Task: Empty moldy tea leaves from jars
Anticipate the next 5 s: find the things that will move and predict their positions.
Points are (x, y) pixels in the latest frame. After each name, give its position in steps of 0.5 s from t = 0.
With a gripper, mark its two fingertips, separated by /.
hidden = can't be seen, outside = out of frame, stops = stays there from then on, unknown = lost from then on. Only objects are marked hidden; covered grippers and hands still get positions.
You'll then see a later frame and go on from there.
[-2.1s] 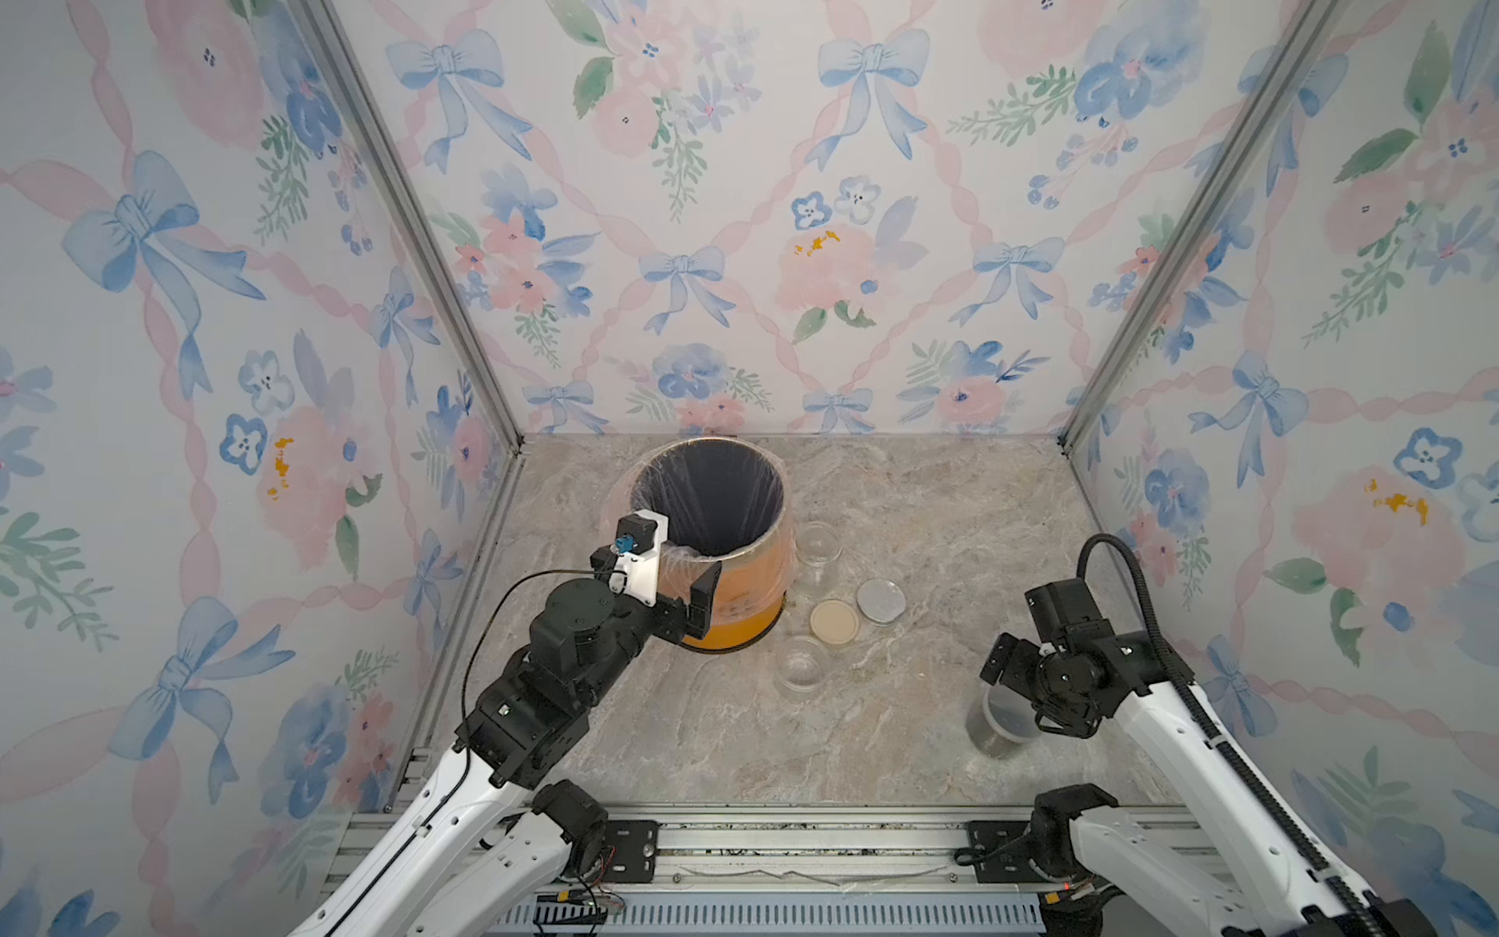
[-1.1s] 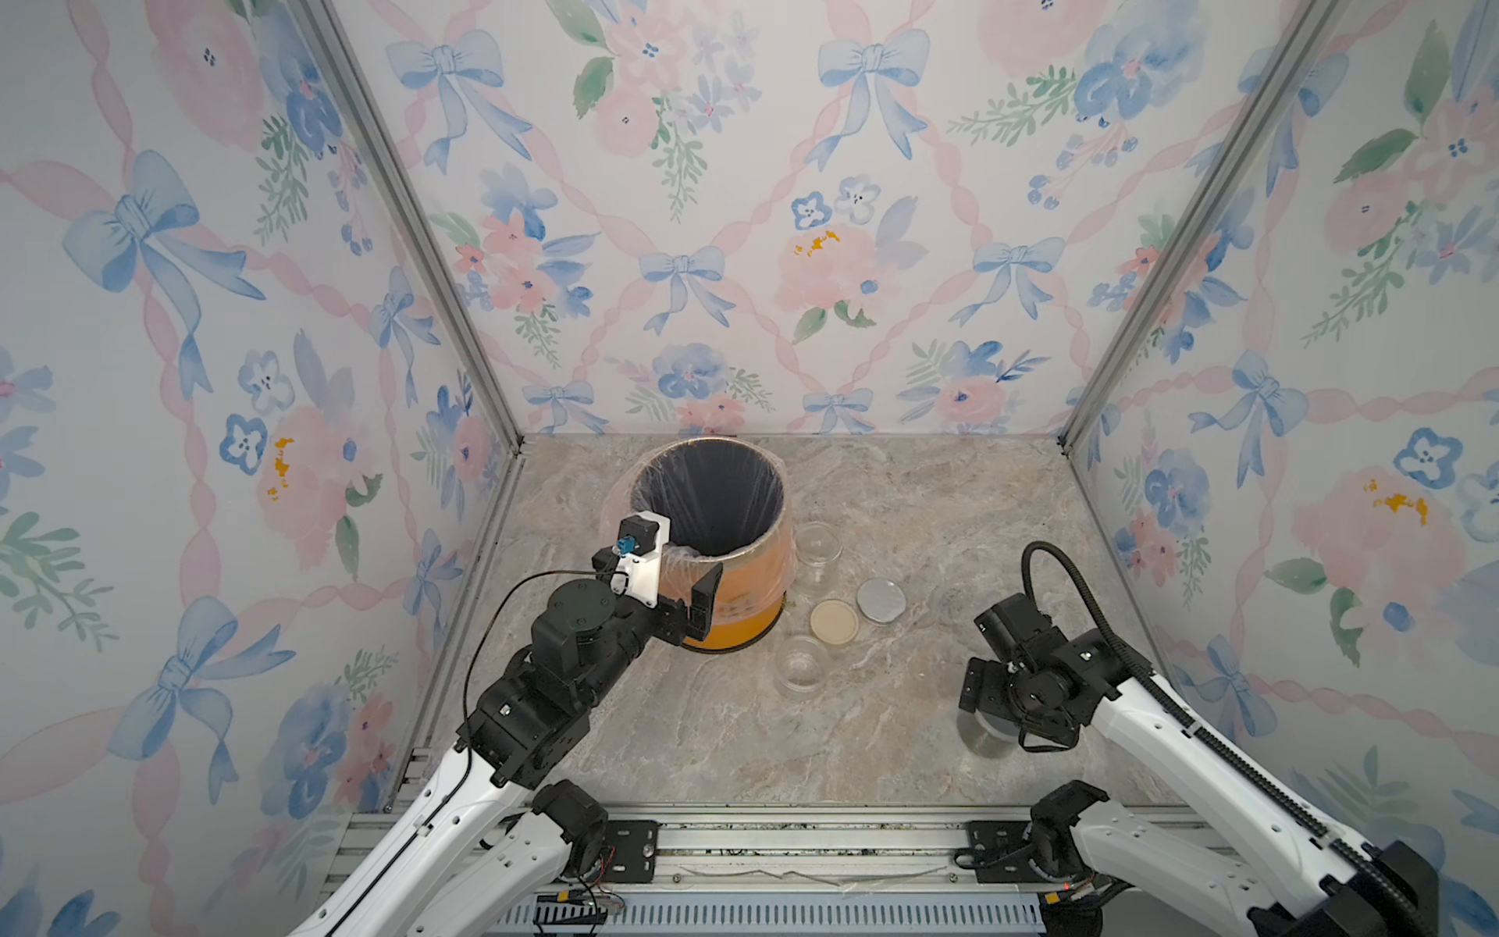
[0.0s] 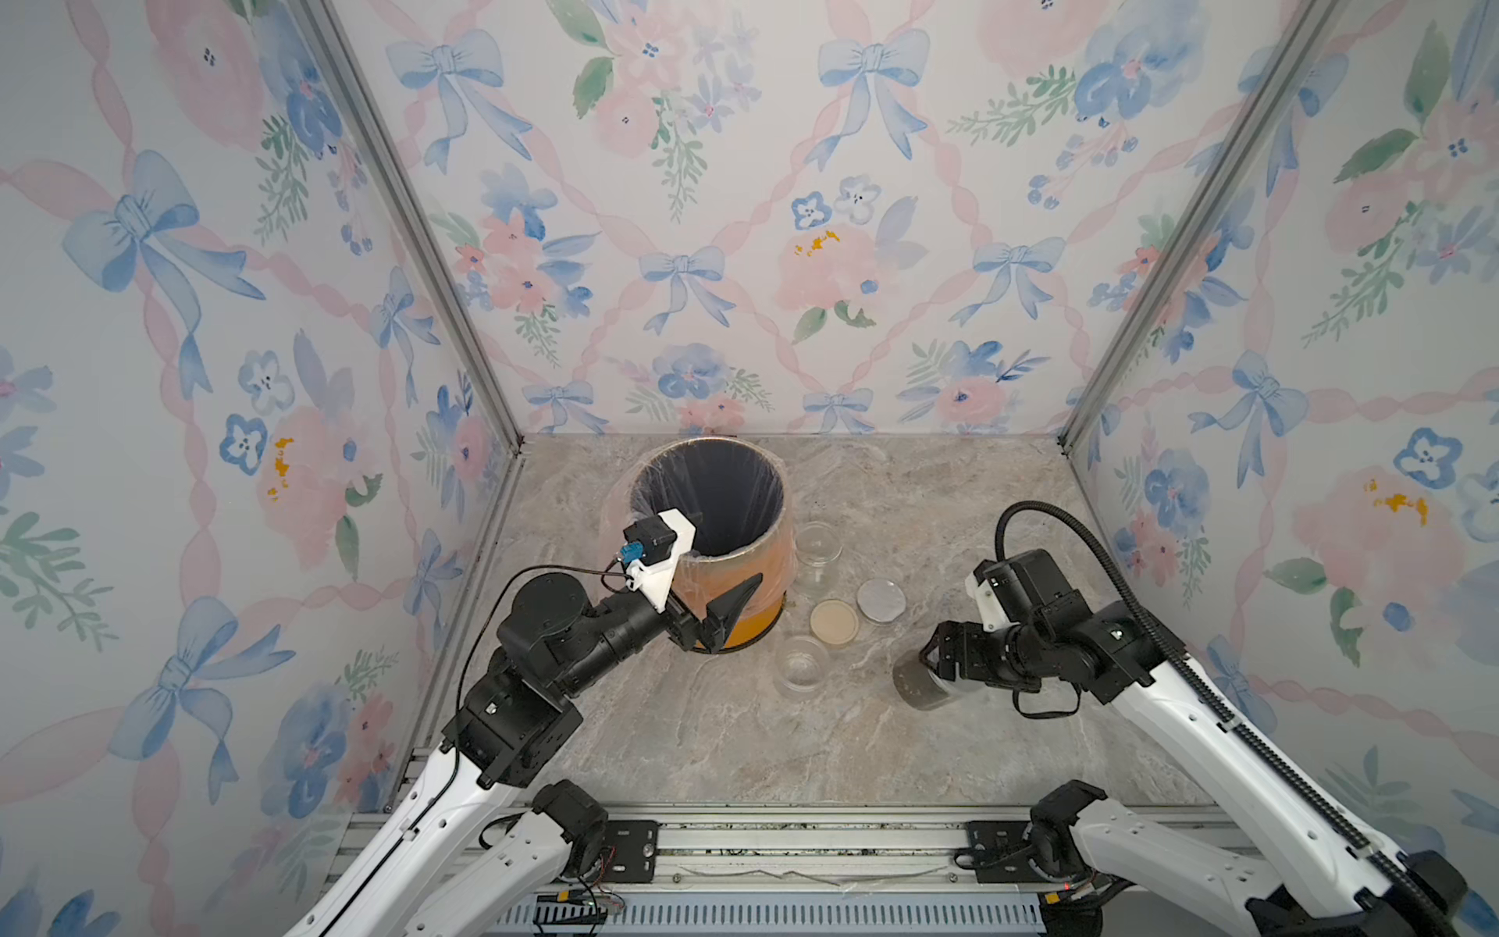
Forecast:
clear jar with tea leaves: (934, 672) (896, 581) (892, 517) (900, 493) (896, 491) (892, 488) (887, 489) (878, 493) (855, 480) (813, 445) (808, 429)
robot's left gripper: (702, 518)/(759, 575) (755, 510)/(793, 598) (816, 490)/(836, 582) (864, 467)/(875, 555) (880, 464)/(890, 548) (889, 459)/(897, 540) (896, 461)/(903, 535) (895, 469)/(904, 542) (839, 451)/(866, 521) (791, 410)/(822, 466) (785, 396)/(813, 447)
robot's right gripper: (920, 654)/(971, 663) (889, 571)/(932, 571) (900, 506)/(939, 506) (915, 488)/(946, 488) (909, 483)/(935, 486) (906, 480)/(931, 484) (907, 480)/(931, 484) (910, 480)/(939, 481) (923, 480)/(953, 486) (913, 432)/(938, 453) (859, 389)/(883, 415)

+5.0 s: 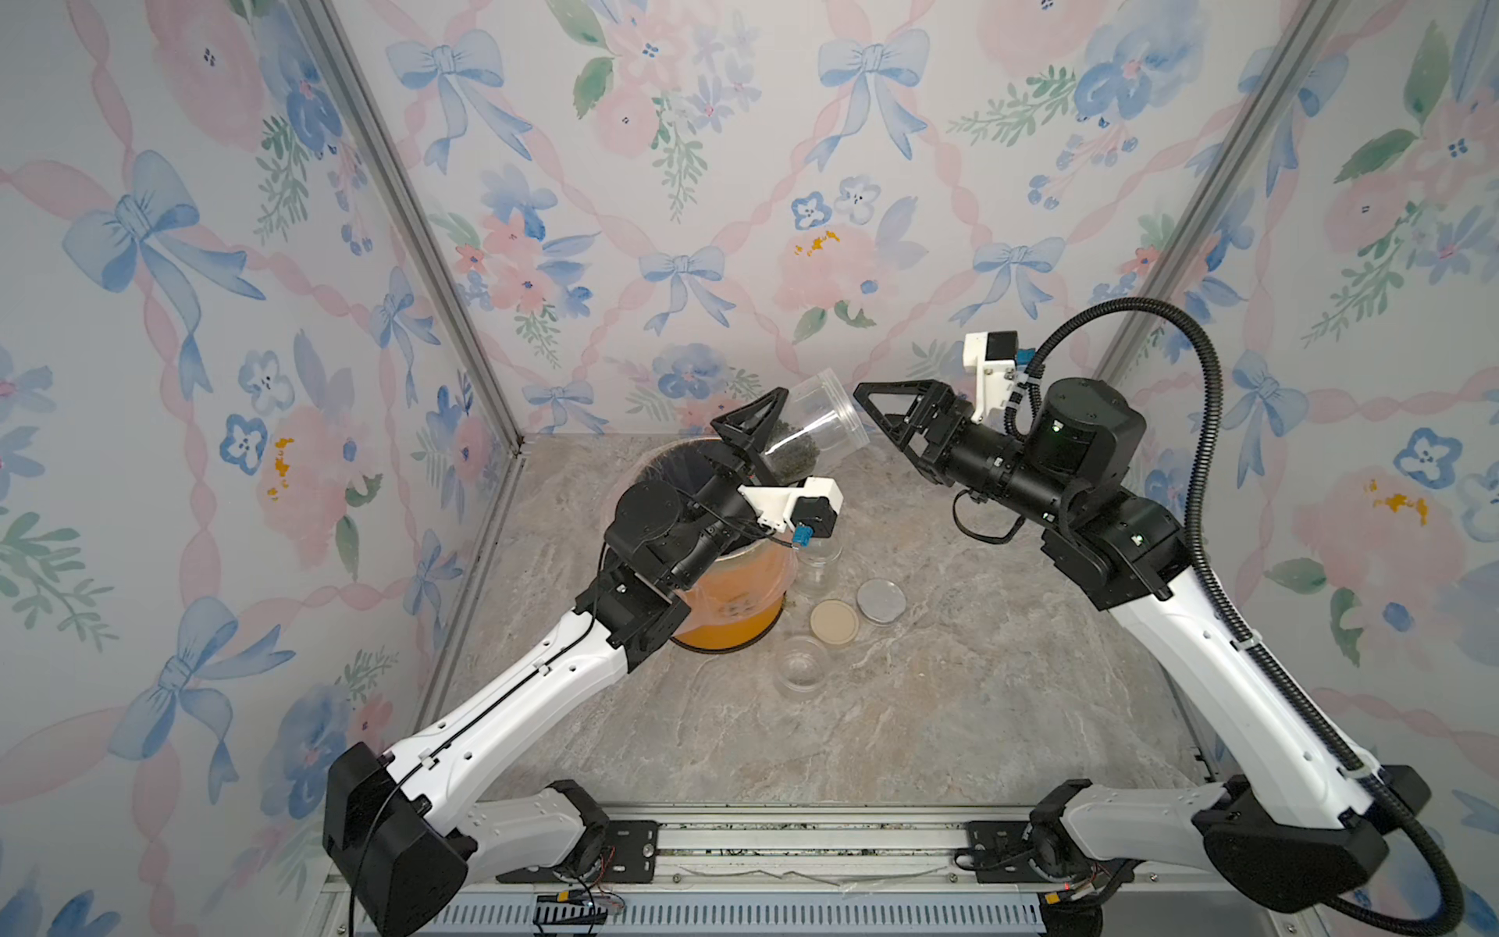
clear jar with tea leaves: (808, 429) (810, 424) (810, 424) (810, 424) (810, 424) (809, 424) (802, 424) (791, 425) (780, 426) (769, 415) (759, 397)
robot's left gripper: (785, 396)/(813, 447) (789, 391)/(816, 442) (788, 391)/(816, 442) (788, 391)/(815, 442) (788, 390)/(817, 441) (787, 389)/(817, 440) (781, 395)/(819, 451) (775, 405)/(819, 463) (773, 412)/(808, 463) (776, 412)/(798, 449) (752, 384)/(783, 418)
robot's right gripper: (859, 389)/(883, 415) (842, 373)/(863, 399) (832, 370)/(853, 396) (839, 370)/(860, 398) (830, 373)/(847, 401) (830, 374)/(845, 396) (822, 384)/(839, 400) (809, 394)/(825, 397) (802, 399)/(810, 390) (800, 393)/(802, 381) (797, 410)/(797, 393)

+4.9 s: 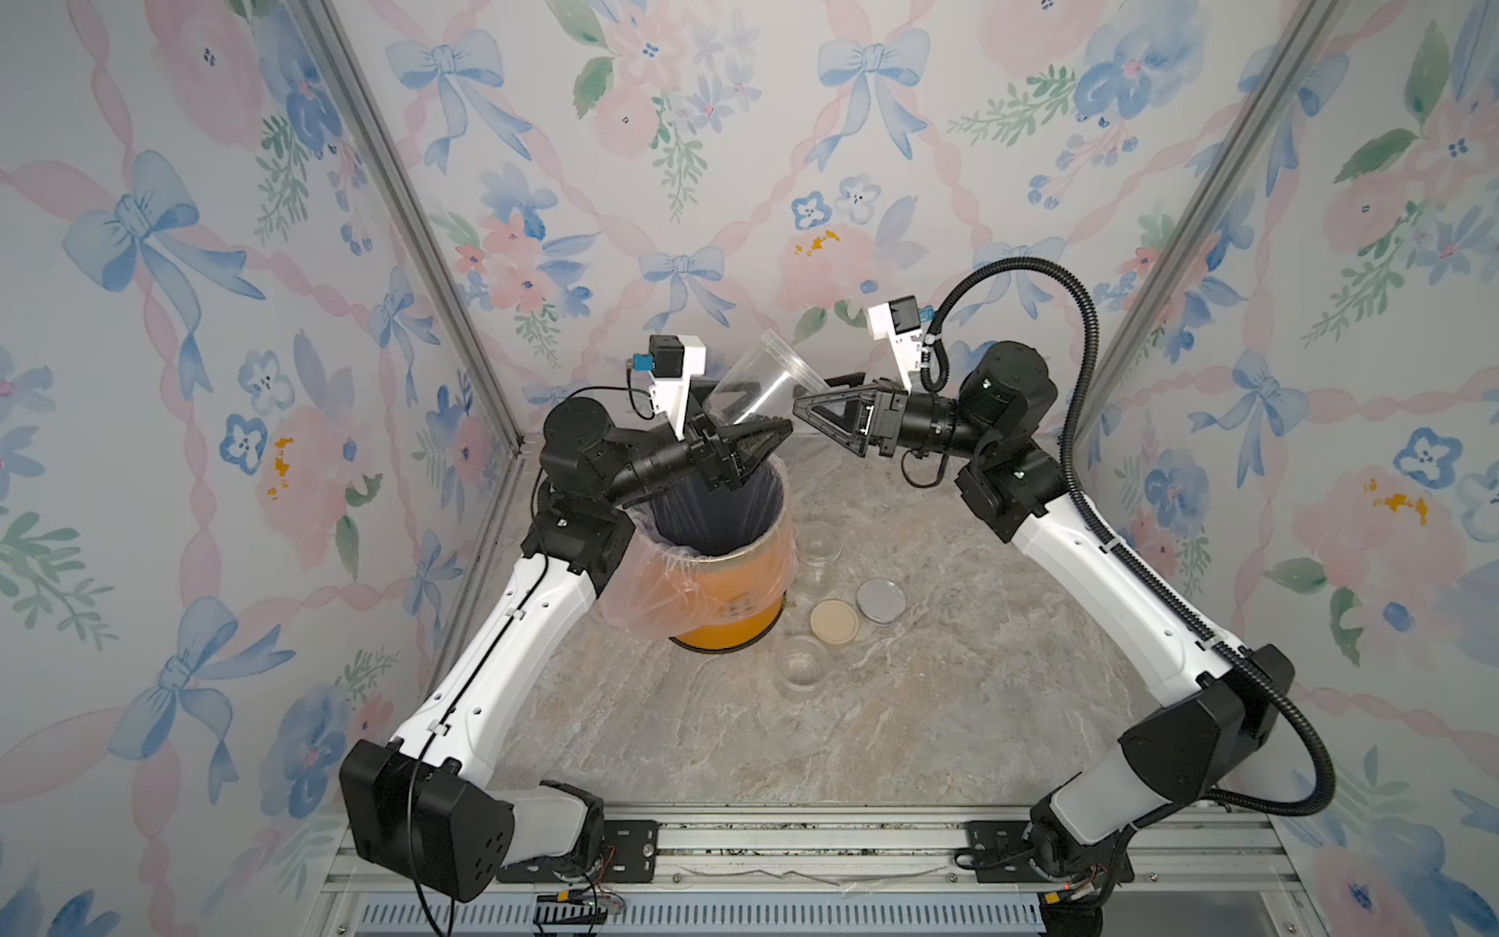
clear jar with tea leaves: (761, 398) (749, 391) (777, 425) (792, 436) (793, 436) (797, 439) (799, 440) (799, 440) (799, 442) (795, 445) (787, 454)
robot's left gripper: (760, 390)/(788, 425) (736, 377)/(776, 415) (748, 393)/(795, 452) (766, 407)/(801, 459) (768, 410)/(799, 460) (773, 411)/(803, 461) (774, 412)/(804, 462) (774, 412)/(804, 462) (774, 412)/(805, 463) (773, 414)/(814, 472) (772, 429)/(812, 484)
robot's right gripper: (797, 409)/(797, 392) (819, 418)/(825, 406) (875, 396)/(892, 417) (859, 395)/(873, 429) (829, 378)/(838, 413) (825, 375)/(832, 409) (818, 388)/(833, 418) (812, 389)/(826, 415) (812, 390)/(824, 414) (810, 395)/(824, 412) (799, 409)/(811, 409)

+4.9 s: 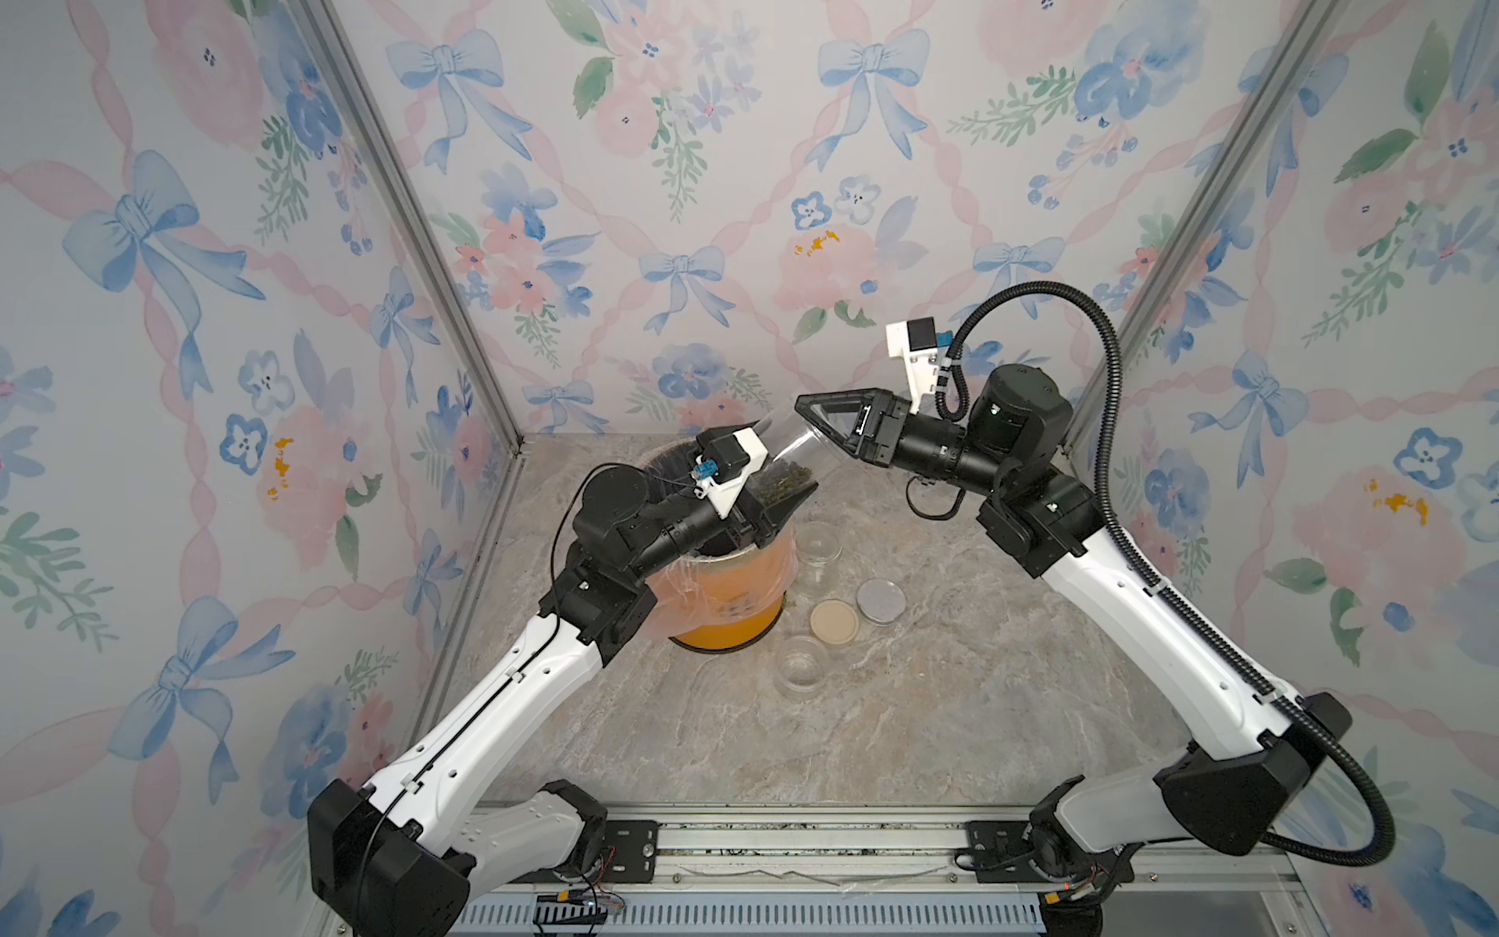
clear jar with tea leaves: (789, 454) (775, 450) (772, 445) (765, 439) (756, 425) (752, 405) (774, 415) (799, 430) (810, 436) stops
robot's left gripper: (771, 426)/(812, 482) (773, 434)/(802, 480) (769, 432)/(798, 475) (767, 432)/(795, 475) (752, 416)/(785, 456) (740, 391)/(782, 434) (741, 370)/(790, 423) (776, 403)/(810, 457) (786, 409)/(815, 462) stops
robot's right gripper: (799, 405)/(812, 410) (794, 414)/(799, 402) (795, 409)/(797, 396) (789, 413)/(791, 399) (779, 426)/(783, 406) (794, 458)/(801, 436) (846, 422)/(870, 431) (856, 385)/(876, 421) (844, 367)/(851, 410) (834, 373)/(838, 415) (825, 378)/(828, 419)

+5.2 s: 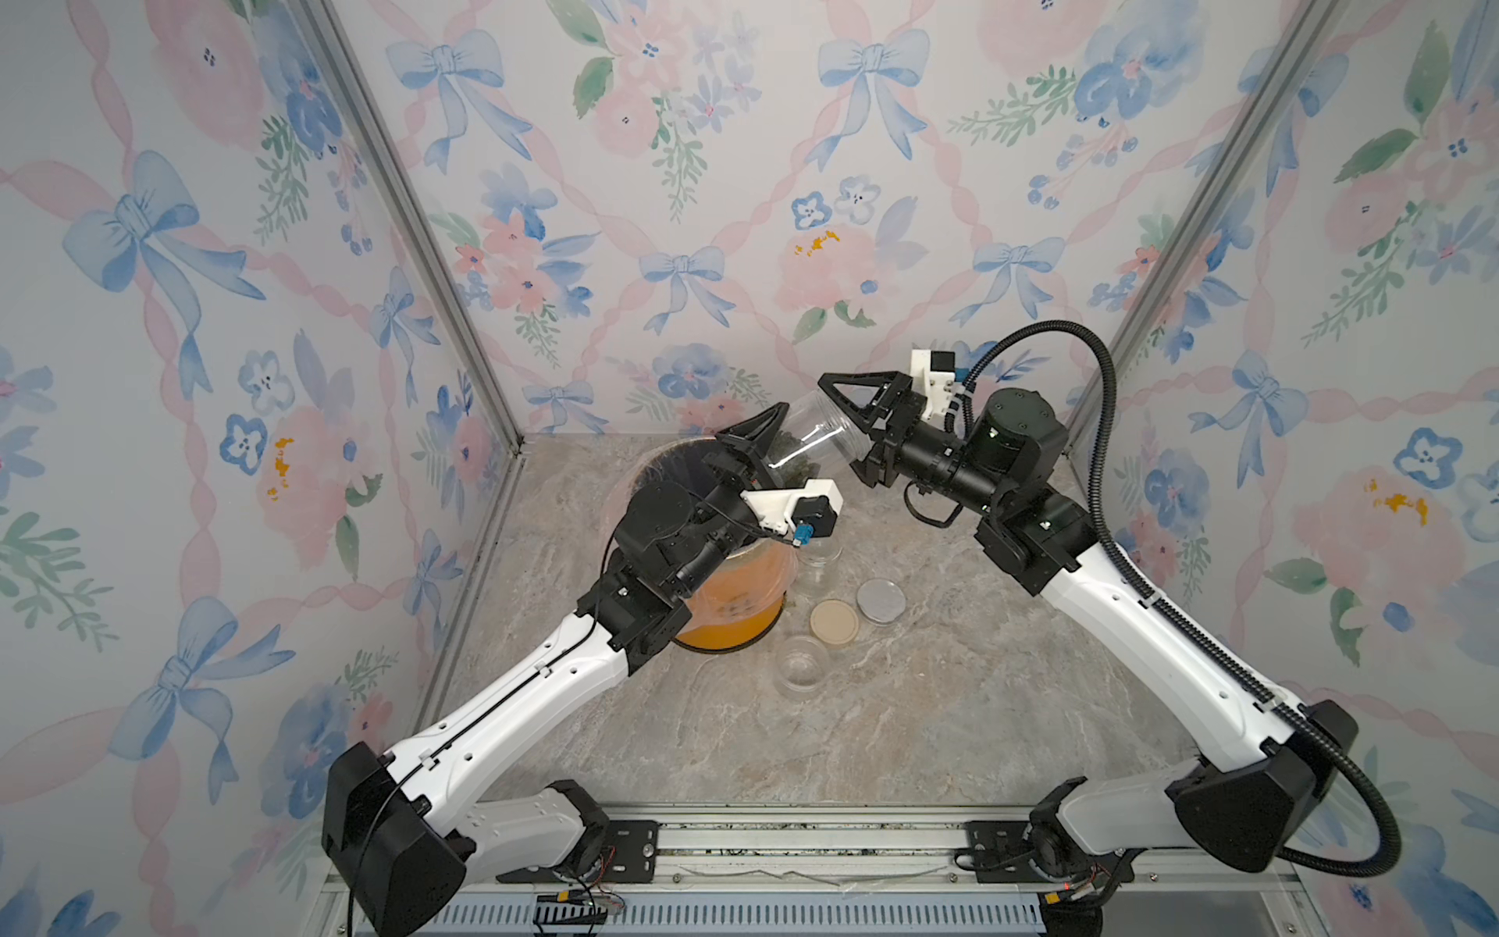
clear jar with tea leaves: (810, 438) (810, 440) (810, 442) (810, 443) (812, 442) (811, 439) (804, 419) (796, 385) (789, 371) (780, 365) (768, 363)
robot's left gripper: (787, 410)/(814, 462) (788, 412)/(815, 465) (790, 416)/(819, 470) (790, 419)/(827, 479) (801, 423)/(839, 480) (805, 430)/(841, 478) (796, 414)/(829, 451) (789, 378)/(819, 405) (785, 367)/(814, 394) (781, 367)/(808, 396) (768, 367)/(798, 395)
robot's right gripper: (824, 380)/(827, 421) (826, 386)/(829, 420) (824, 389)/(830, 421) (826, 393)/(832, 418) (838, 392)/(841, 409) (837, 399)/(834, 404) (829, 381)/(820, 380) (824, 342)/(809, 340) (820, 331)/(806, 329) stops

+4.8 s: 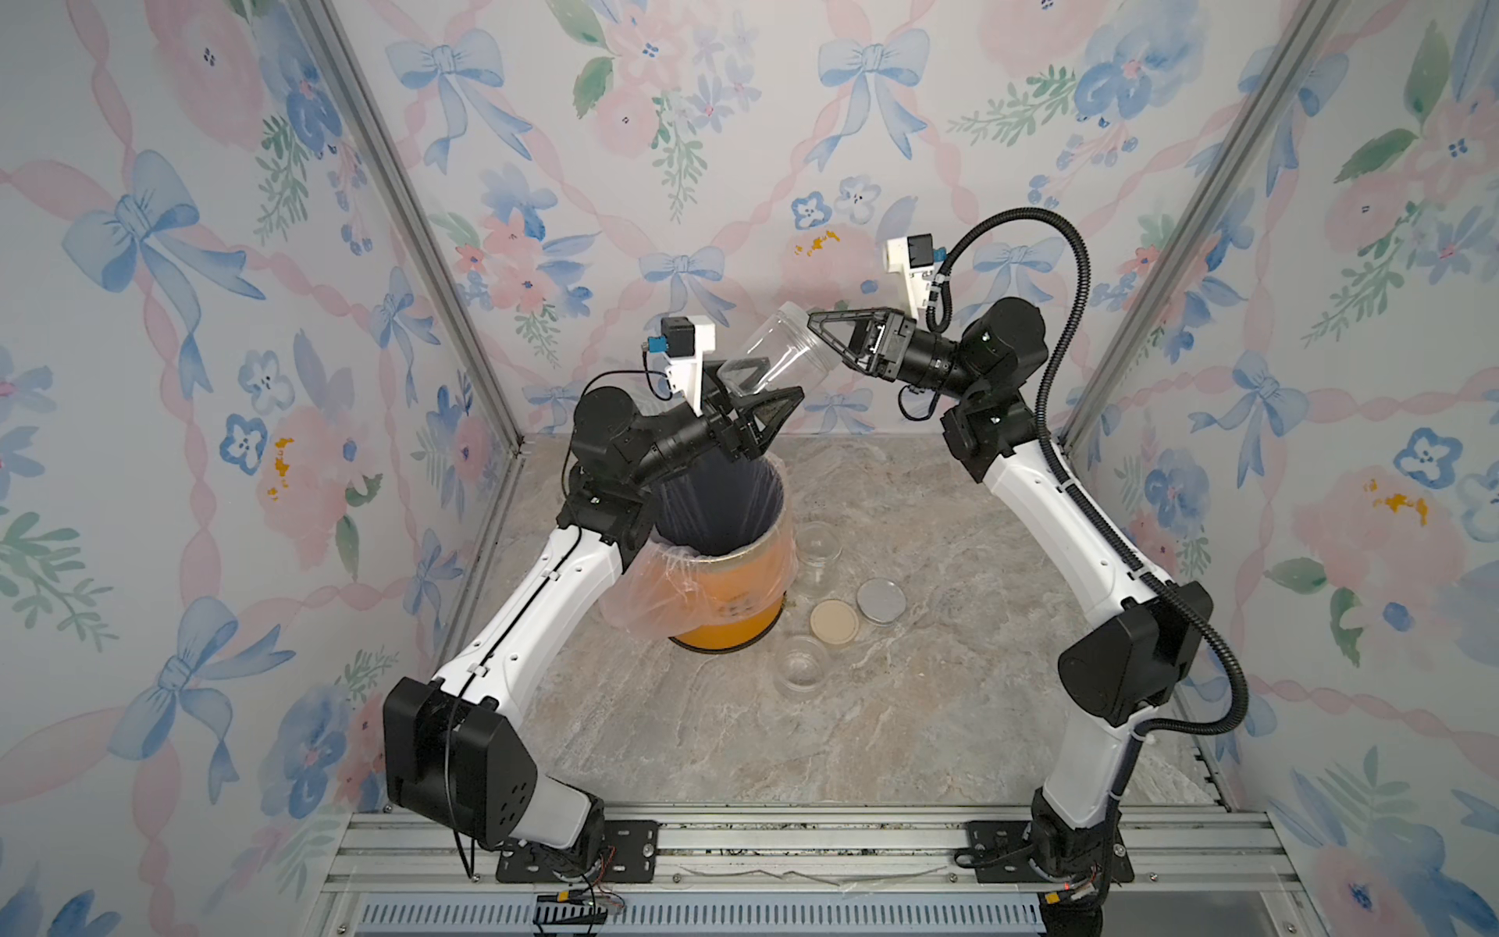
clear jar with tea leaves: (771, 361) (762, 367) (767, 384) (781, 406) (782, 406) (784, 403) stops
robot's left gripper: (770, 365)/(799, 392) (758, 360)/(792, 396) (739, 359)/(784, 414) (754, 378)/(791, 434) (759, 384)/(792, 438) (761, 383)/(789, 434) (765, 372)/(788, 421) (764, 372)/(786, 420) (765, 372)/(787, 419) (763, 372)/(793, 422) (766, 372)/(810, 425)
robot's right gripper: (815, 325)/(810, 321) (838, 311)/(839, 318) (871, 313)/(884, 343) (842, 340)/(861, 374) (817, 336)/(836, 372) (812, 333)/(828, 370) (805, 338)/(822, 375) (798, 336)/(811, 377) (799, 337)/(809, 372) (798, 338)/(810, 369) (800, 334)/(811, 360)

